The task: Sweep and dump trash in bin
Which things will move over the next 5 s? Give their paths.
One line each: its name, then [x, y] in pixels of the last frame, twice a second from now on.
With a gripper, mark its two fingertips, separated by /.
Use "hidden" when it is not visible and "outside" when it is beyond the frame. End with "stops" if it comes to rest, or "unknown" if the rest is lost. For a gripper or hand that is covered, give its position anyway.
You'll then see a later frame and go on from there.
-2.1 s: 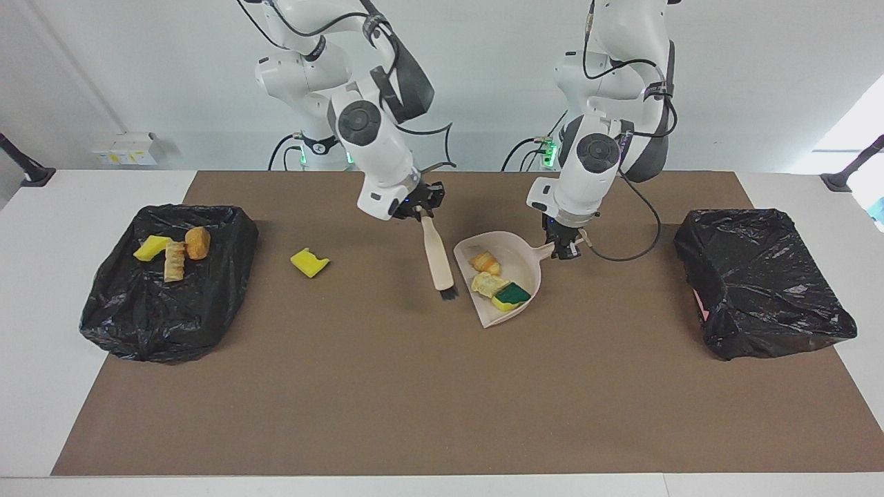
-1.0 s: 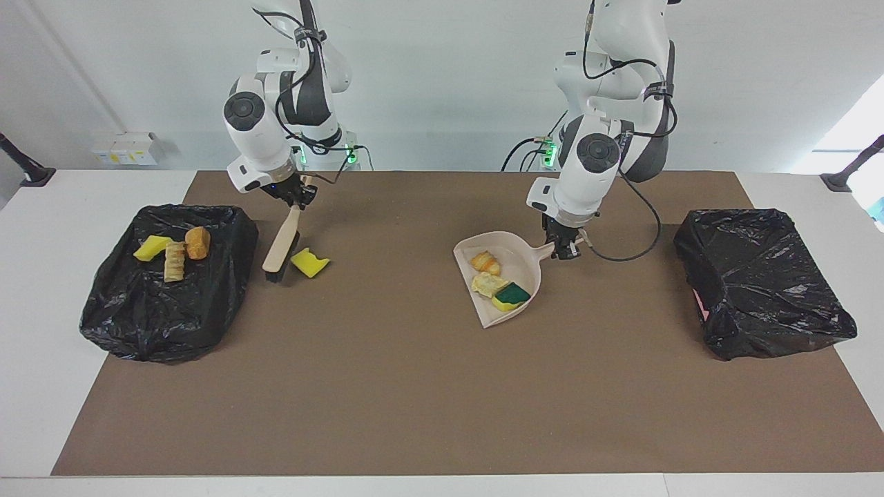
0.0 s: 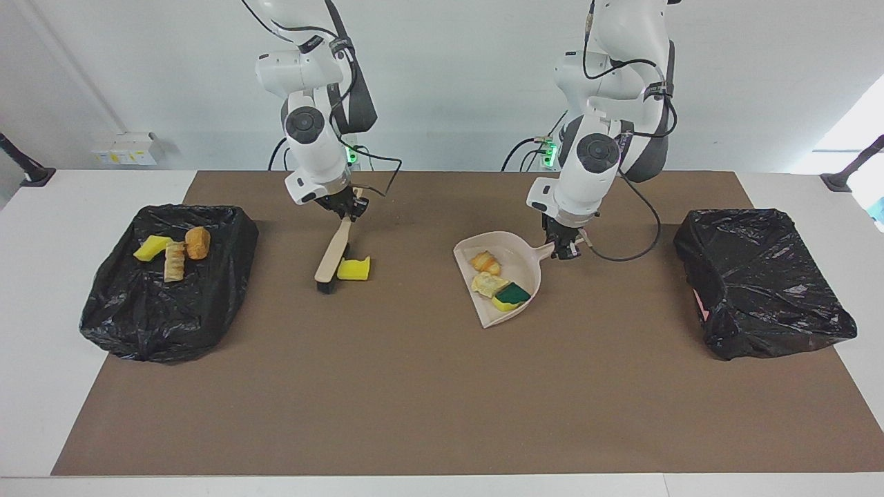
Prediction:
beige hand brush: [334, 251] [372, 261] [422, 260] [463, 257] [437, 251] [418, 244] [427, 236] [444, 222] [452, 216] stops
beige dustpan: [500, 275] [500, 275] [500, 275] [500, 275] [504, 280] [511, 288] [545, 300] [652, 302] [760, 281] [794, 258] [804, 246]
yellow sponge piece: [354, 269] [391, 279] [443, 278] [489, 273] [484, 285] [485, 297] [521, 311] [636, 319] [752, 300] [783, 273] [767, 265]
green and yellow sponge: [510, 297] [510, 297] [513, 292] [515, 286] [516, 293] [524, 302] [561, 312] [672, 312] [781, 287] [818, 264] [815, 263]
orange-brown croissant piece: [485, 262] [485, 262] [486, 258] [487, 253] [489, 260] [493, 269] [520, 282] [614, 290] [714, 273] [747, 250] [751, 240]
pale yellow bread piece: [488, 284] [488, 284] [496, 274] [509, 261] [515, 268] [521, 275] [551, 286] [647, 288] [745, 268] [780, 244] [790, 239]
left gripper: [341, 217]/[354, 220] [377, 226]/[389, 228] [420, 226]/[432, 226] [451, 224]/[463, 222] [424, 217]/[437, 215] [406, 211]/[418, 209] [416, 204]/[429, 203] [435, 192]/[448, 192] [438, 187]/[457, 187] [427, 182]/[463, 181] [351, 173]/[400, 167]
right gripper: [551, 247]/[561, 258] [551, 247]/[561, 258] [551, 247]/[561, 258] [551, 247]/[561, 258] [551, 247]/[562, 258] [554, 248]/[565, 259] [582, 251]/[594, 261] [668, 240]/[684, 248] [758, 214]/[775, 219] [798, 196]/[816, 202] [841, 191]/[859, 201]

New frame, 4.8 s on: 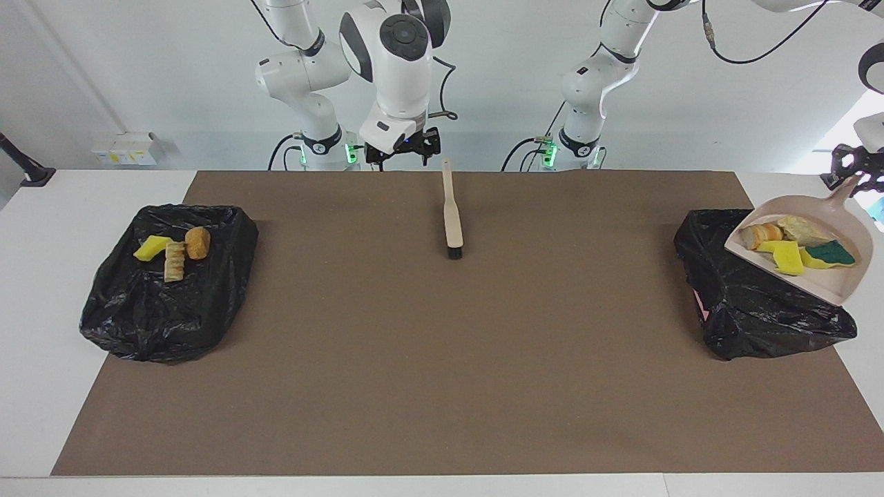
beige dustpan: [805, 243] [803, 251] [814, 249] [829, 243] [833, 238] [753, 250] [669, 265] [565, 290] [478, 315] [456, 320] [453, 323]
yellow sponge piece: [783, 257] [743, 276] [742, 277] [745, 276] [777, 299] [784, 305] stops
green and yellow sponge: [827, 255] [797, 275] [787, 278] [789, 275] [762, 272] hidden hidden [757, 272] stops
orange-brown croissant piece: [761, 236] [735, 247] [726, 253] [725, 254] [725, 254] hidden hidden [725, 254] stops
pale yellow bread piece: [802, 232] [772, 248] [758, 259] [758, 262] [764, 267] hidden hidden [765, 268] stops
left gripper: [380, 168]/[427, 166] [307, 179]/[359, 170] [239, 184]/[295, 179] [208, 185]/[265, 187] [189, 184]/[246, 187] [198, 180]/[255, 181] [199, 179]/[256, 179] [196, 179]/[253, 179] stops
right gripper: [833, 186]/[851, 195] [854, 197]/[870, 210] [872, 203]/[882, 217] outside outside [787, 193]/[805, 204] [709, 204]/[727, 214] [587, 226]/[604, 233] [483, 252]/[499, 255] [455, 261]/[471, 263] [450, 266]/[467, 267]

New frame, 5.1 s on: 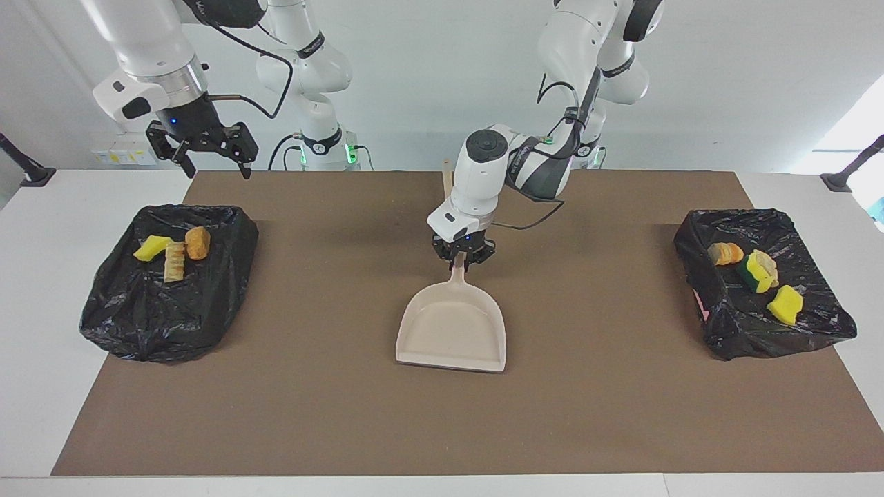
right gripper: [450, 266]/[467, 268] [452, 267]/[474, 268] [503, 265]/[548, 267] [592, 237]/[639, 241] [631, 212]/[680, 217] [650, 185]/[703, 189] [663, 177]/[717, 180] [674, 178]/[726, 180] [675, 177]/[727, 179] [669, 175]/[722, 177] [667, 173]/[720, 175]

